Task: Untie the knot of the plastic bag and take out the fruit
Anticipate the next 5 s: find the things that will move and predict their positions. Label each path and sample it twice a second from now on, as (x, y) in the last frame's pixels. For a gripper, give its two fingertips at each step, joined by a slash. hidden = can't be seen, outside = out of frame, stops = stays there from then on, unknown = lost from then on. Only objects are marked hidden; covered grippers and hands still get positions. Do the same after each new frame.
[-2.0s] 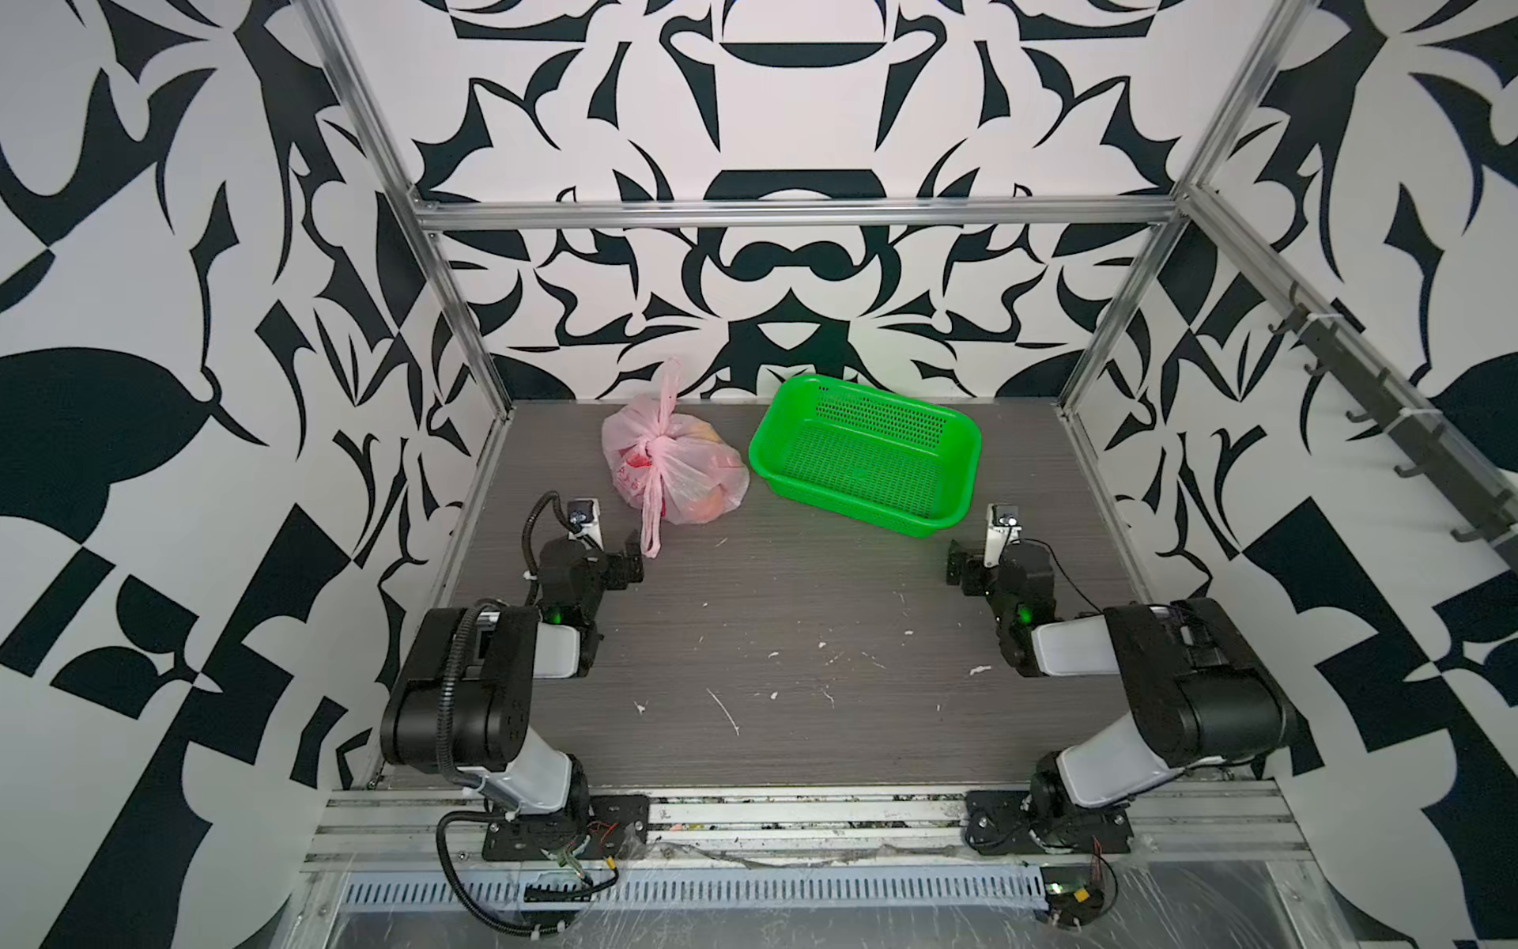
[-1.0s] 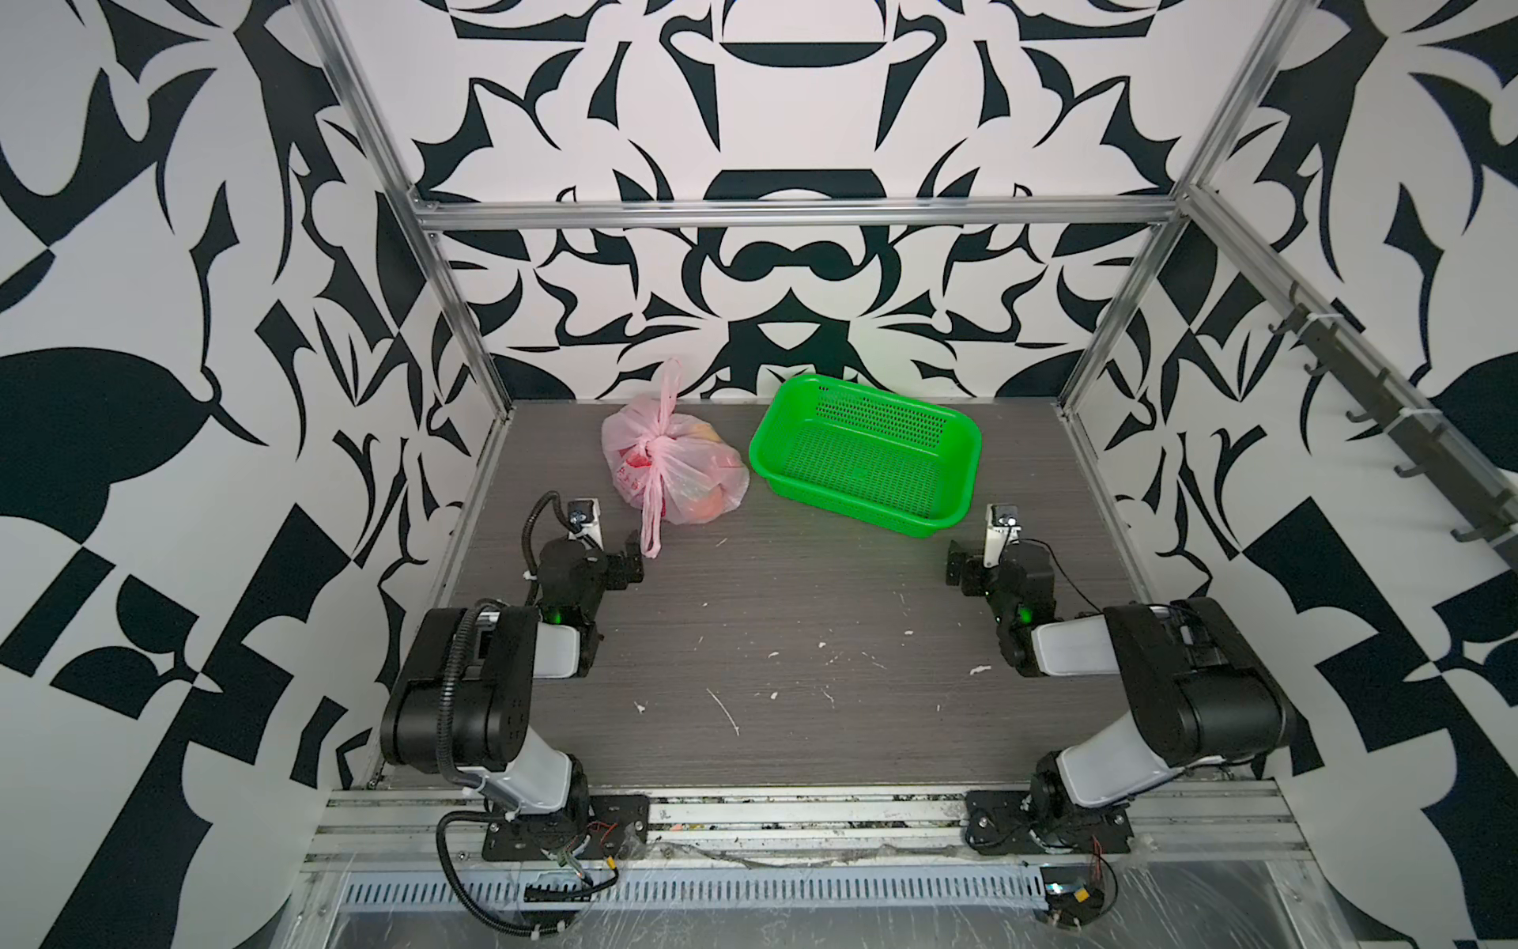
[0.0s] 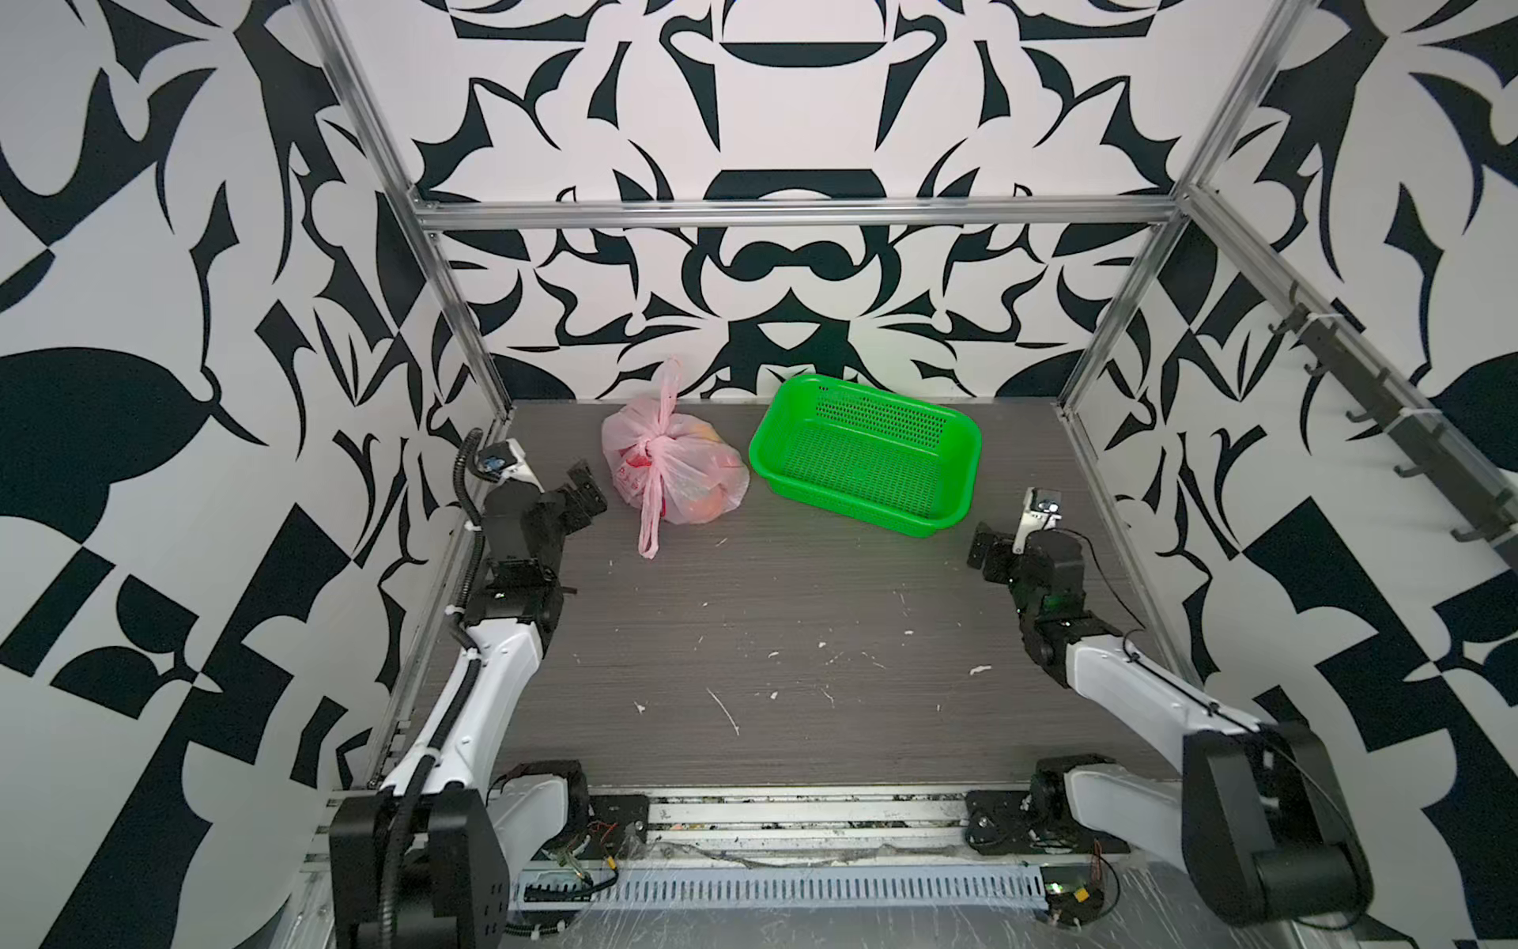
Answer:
green plastic basket: (866, 453) (866, 453) (866, 453) (866, 451) (866, 451) (866, 451) (871, 449) (898, 464) (894, 517) (885, 573) (885, 595)
left gripper: (581, 463)/(598, 489) (693, 500)/(715, 526) (814, 497)/(829, 520) (837, 488)/(850, 508) (850, 481)/(860, 498) (850, 479)/(859, 496) (847, 485)/(853, 494) (841, 490)/(846, 497) (819, 518)/(825, 523) (799, 550)/(806, 553) (796, 571)/(805, 572)
right gripper: (970, 553)/(982, 527) (979, 531)/(991, 502) (975, 498)/(987, 467) (963, 486)/(975, 456) (957, 484)/(969, 453) (956, 486)/(968, 455) (956, 488)/(968, 457) (956, 491)/(968, 460) (958, 501)/(970, 470) (961, 513)/(972, 483) (960, 525)/(971, 496)

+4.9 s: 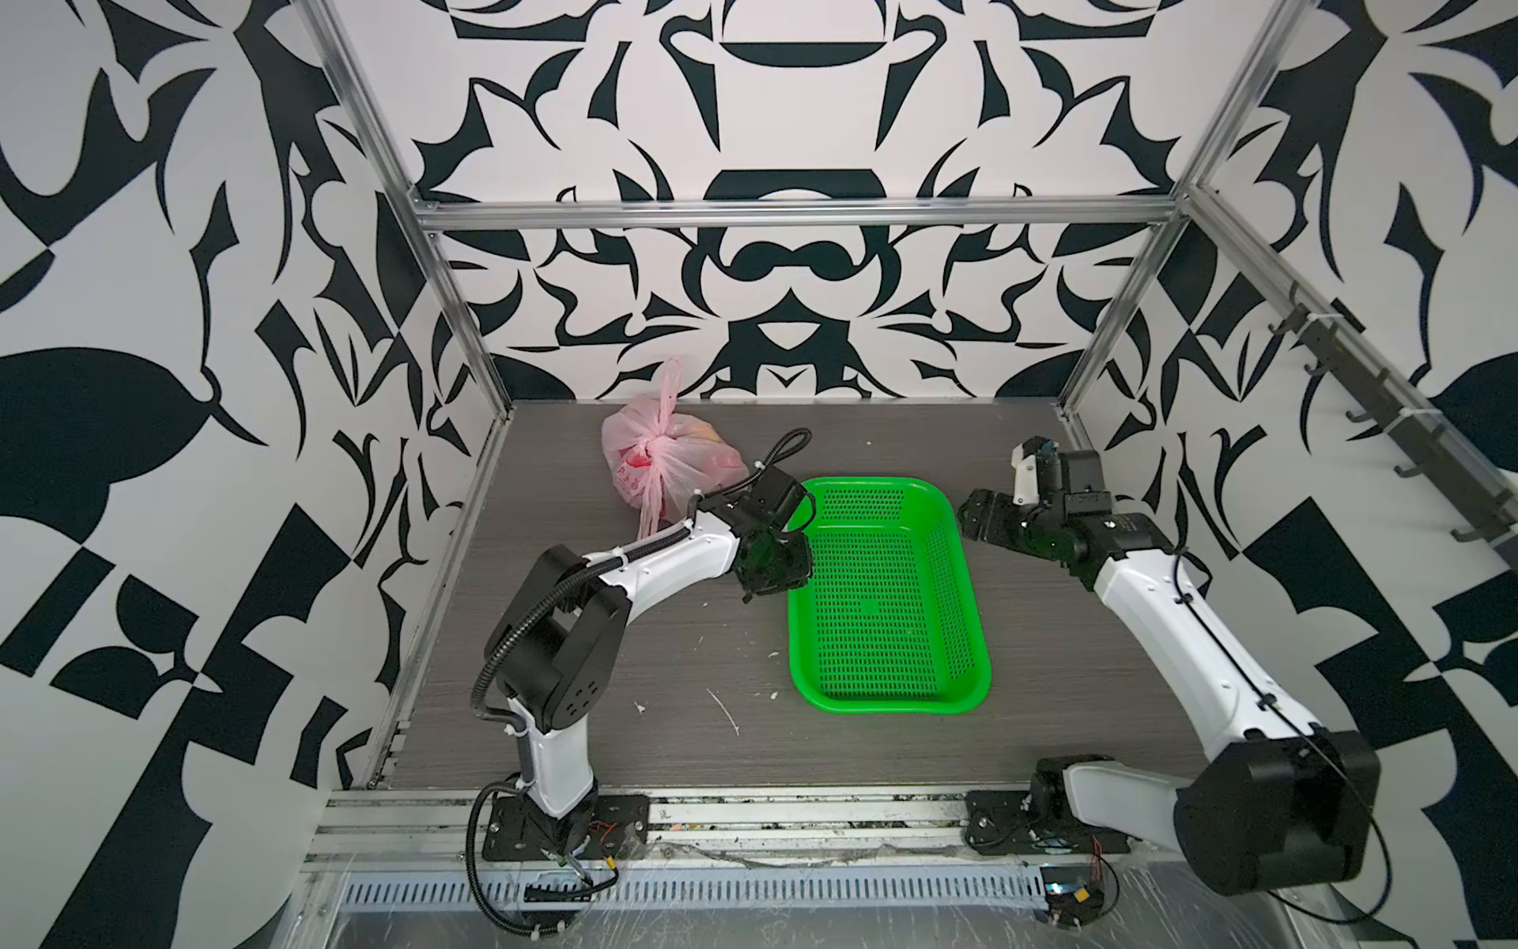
pink plastic bag of fruit: (671, 463) (671, 463) (671, 463) (671, 463) (671, 463) (671, 463) (664, 460) (669, 471) (677, 489) (697, 539) (709, 571)
left gripper: (797, 569)/(804, 572) (792, 576)/(807, 575) (761, 523)/(775, 541) (689, 467)/(698, 496) (610, 453)/(621, 477) (569, 491)/(593, 510) (572, 498)/(598, 515) (574, 497)/(600, 512) (586, 494)/(611, 509) (633, 483)/(655, 505) (674, 484)/(688, 511)
right gripper: (961, 524)/(972, 496) (955, 526)/(967, 498) (945, 527)/(958, 498) (865, 522)/(872, 493) (740, 510)/(735, 482) (676, 510)/(671, 484) (667, 491)/(664, 482) (680, 504)/(677, 495) (697, 525)/(694, 516) (728, 578)/(726, 569) (748, 610)/(746, 600)

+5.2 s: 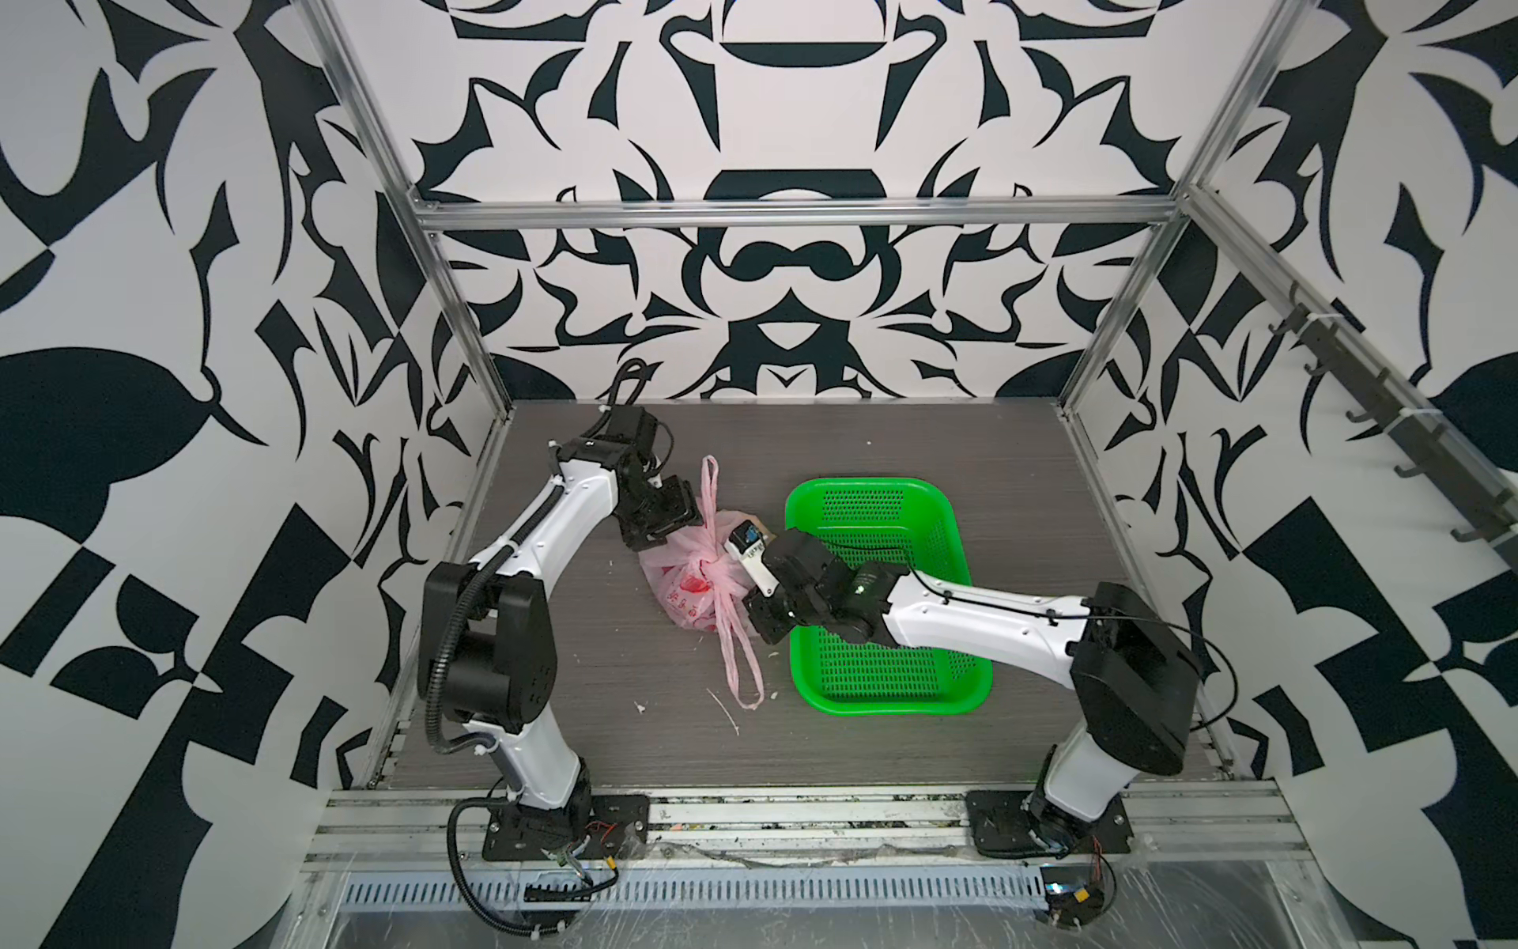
pink plastic bag of fruit: (709, 572) (708, 574) (703, 578) (691, 580) (674, 577) (681, 569) (671, 572) (669, 572) (678, 569) stops
left gripper: (686, 491)/(695, 520) (683, 510)/(690, 527) (666, 531)/(672, 538) (631, 543)/(636, 550) (591, 548)/(595, 555) (593, 548)/(598, 555) (595, 548)/(600, 555) (598, 548)/(602, 555) (586, 550)/(591, 558) (601, 529)/(616, 549) (651, 512)/(670, 536)
right gripper: (750, 610)/(747, 600) (734, 604)/(731, 592) (708, 603)/(704, 589) (710, 598)/(708, 588) (738, 586)/(735, 577) (764, 565)/(761, 555) (716, 586)/(712, 569) (700, 586)/(697, 577) (742, 572)/(740, 562) (768, 554)/(765, 545) (764, 560)/(761, 550)

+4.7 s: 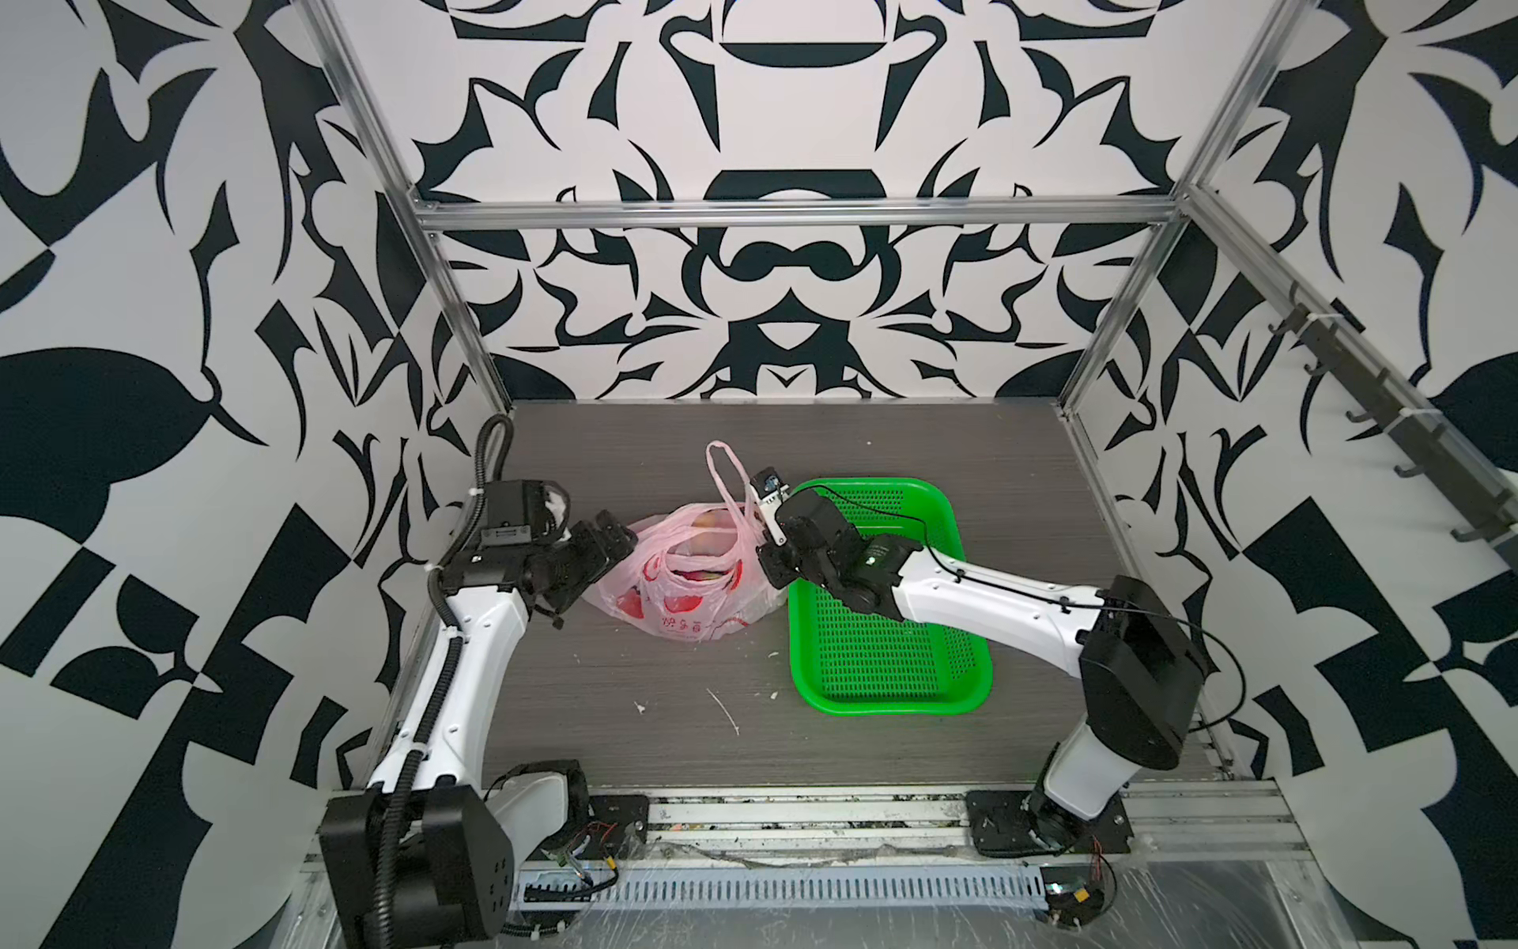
left gripper: (612, 515)/(633, 543) (678, 510)/(694, 531) (731, 506)/(742, 521) (729, 508)/(735, 516) (712, 500)/(717, 507) (693, 498)/(697, 505) (678, 504)/(682, 511) (670, 511)/(675, 518) (667, 512)/(672, 520) (668, 514)/(673, 521) (662, 502)/(666, 509)
right gripper: (764, 560)/(761, 550) (764, 560)/(761, 550) (764, 560)/(762, 550) (765, 560)/(763, 550) (762, 558)/(760, 549) (759, 560)/(756, 551) (744, 568)/(740, 549) (704, 560)/(699, 539) (697, 544)/(692, 525) (702, 528)/(699, 514) (700, 515)/(698, 504)

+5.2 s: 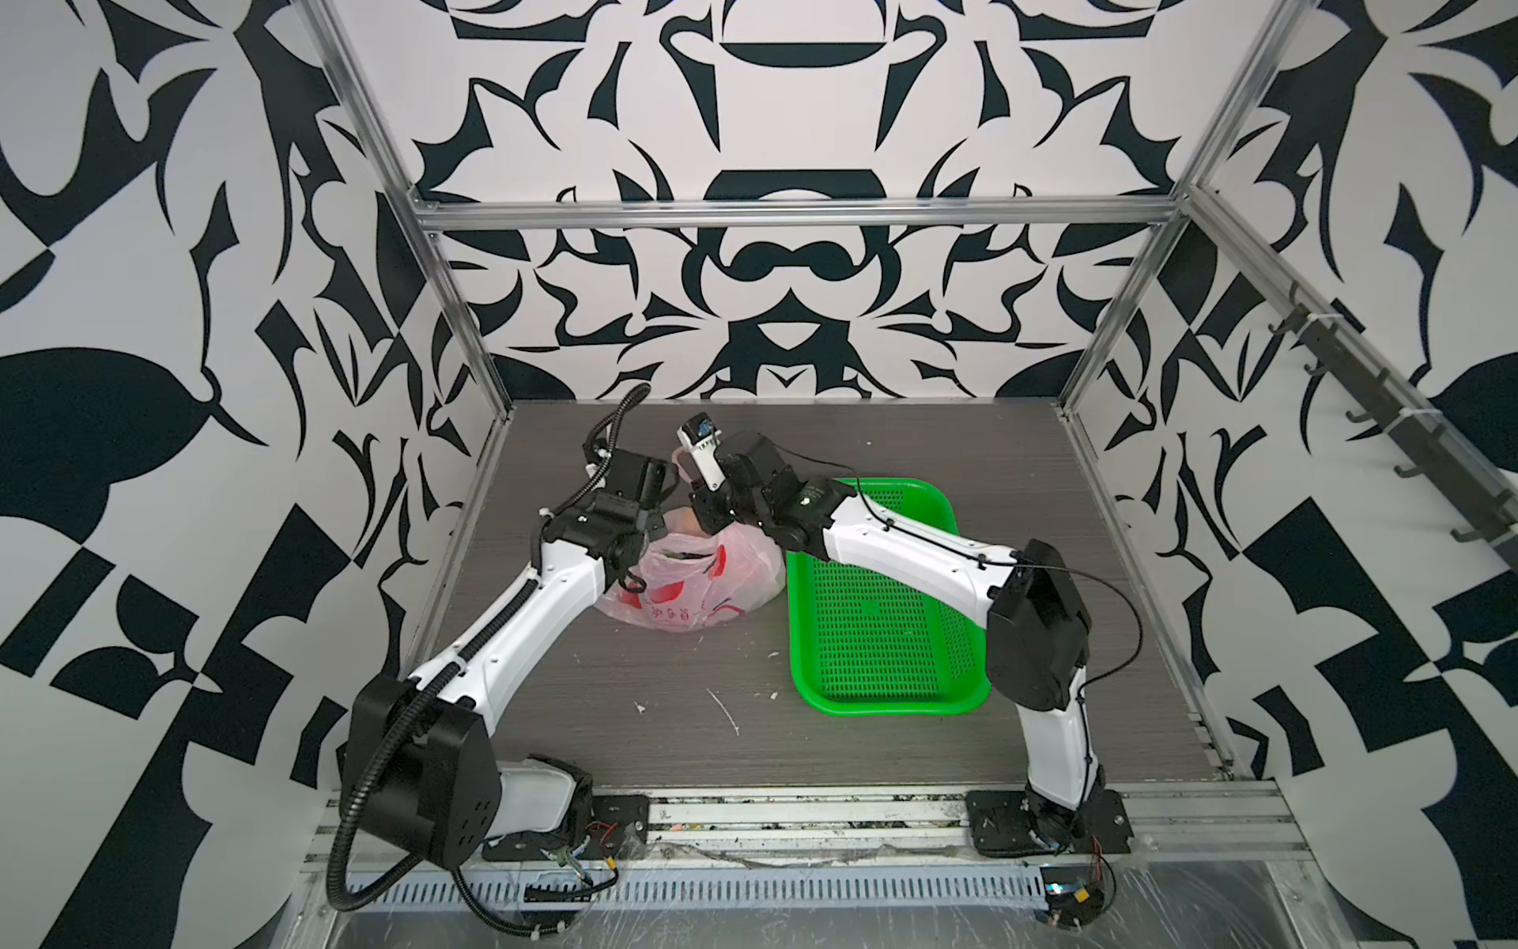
pink plastic bag of fruit: (690, 565) (678, 520) (681, 553) stops
left gripper: (657, 493)/(662, 501) (626, 453)/(631, 460) (633, 501)/(638, 508) (636, 482)/(650, 508) (678, 479)/(691, 501) (720, 477)/(732, 495) (730, 485)/(741, 498) (716, 489)/(723, 498) (695, 496)/(700, 503) (674, 520)/(678, 527) (628, 526)/(633, 533)
right gripper: (697, 510)/(695, 501) (700, 437)/(697, 427) (731, 486)/(728, 477) (735, 498)/(733, 489) (747, 512)/(744, 503) (759, 526)/(754, 517) stops

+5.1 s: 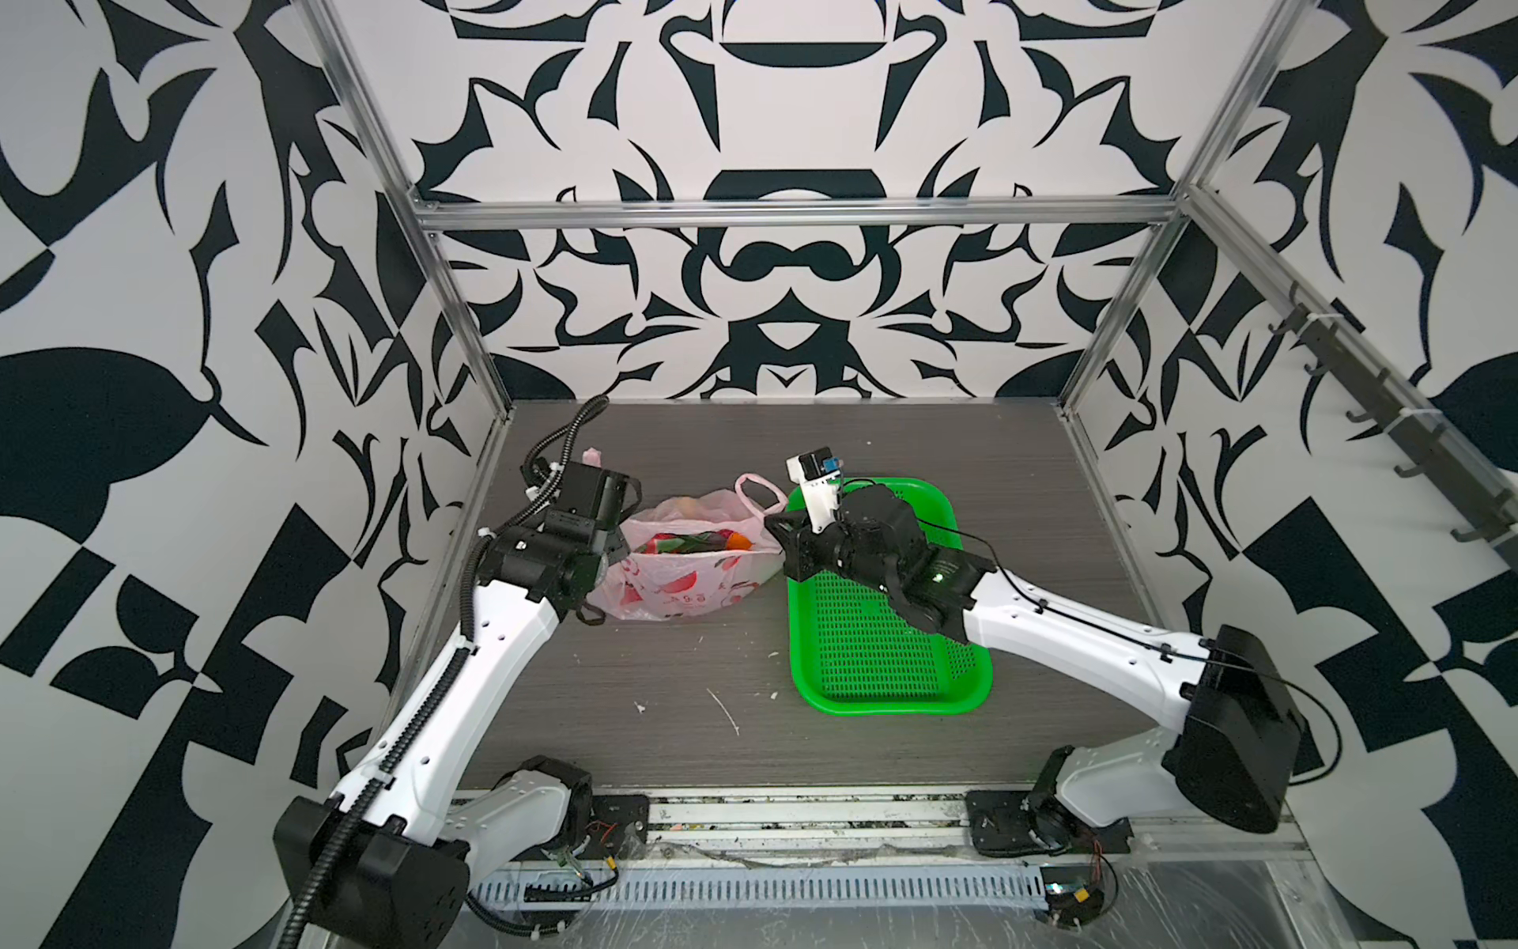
left gripper: (619, 527)/(624, 534) (617, 522)/(621, 529) (617, 527)/(621, 534) (622, 552)/(626, 559) (631, 567)/(636, 574) (629, 572)/(633, 579) (626, 591)/(631, 598) (624, 598)/(629, 605) (623, 616)/(627, 623) (622, 633)/(627, 640) (626, 641)/(631, 648)
right gripper: (771, 531)/(766, 522) (771, 531)/(766, 522) (776, 539)/(771, 529) (793, 541)/(786, 526) (813, 541)/(799, 508) (671, 586)/(652, 560) (658, 609)/(648, 586) (671, 603)/(662, 581) (692, 623)/(683, 600) (706, 635)/(699, 612) (695, 624)/(686, 600)

